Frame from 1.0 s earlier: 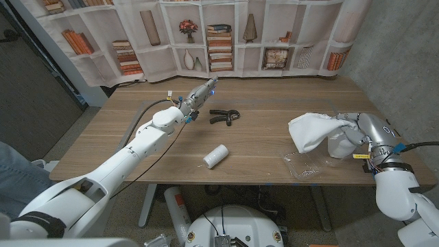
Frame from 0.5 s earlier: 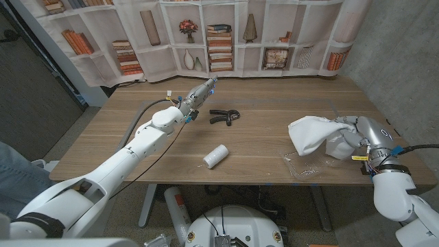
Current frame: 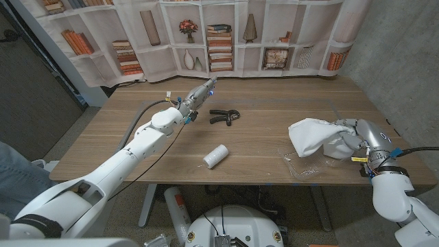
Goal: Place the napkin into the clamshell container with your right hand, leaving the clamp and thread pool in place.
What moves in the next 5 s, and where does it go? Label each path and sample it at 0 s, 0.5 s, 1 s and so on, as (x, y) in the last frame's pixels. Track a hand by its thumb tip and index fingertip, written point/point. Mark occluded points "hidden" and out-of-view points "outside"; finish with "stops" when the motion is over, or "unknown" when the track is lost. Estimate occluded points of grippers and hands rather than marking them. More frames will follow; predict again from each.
white cloth napkin: (320, 137) (319, 140) (318, 142) (316, 145) (314, 148) (313, 150) (314, 149) (311, 147) stops
right robot hand: (335, 132)/(329, 126) (333, 135)/(328, 129) (332, 138)/(327, 132) (329, 141)/(324, 135) (327, 144)/(322, 138) (324, 147)/(320, 141) (322, 148)/(318, 142) (321, 148)/(318, 141) (321, 147)/(318, 139) (320, 146)/(319, 137) (319, 145)/(321, 134)

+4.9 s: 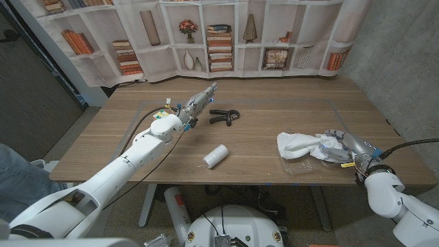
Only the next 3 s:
right robot hand: (319, 145)/(320, 134) (320, 145)/(326, 131) (321, 144)/(332, 128) (322, 142)/(333, 126) (321, 139)/(332, 123) (319, 131)/(329, 118) (318, 125)/(326, 112)

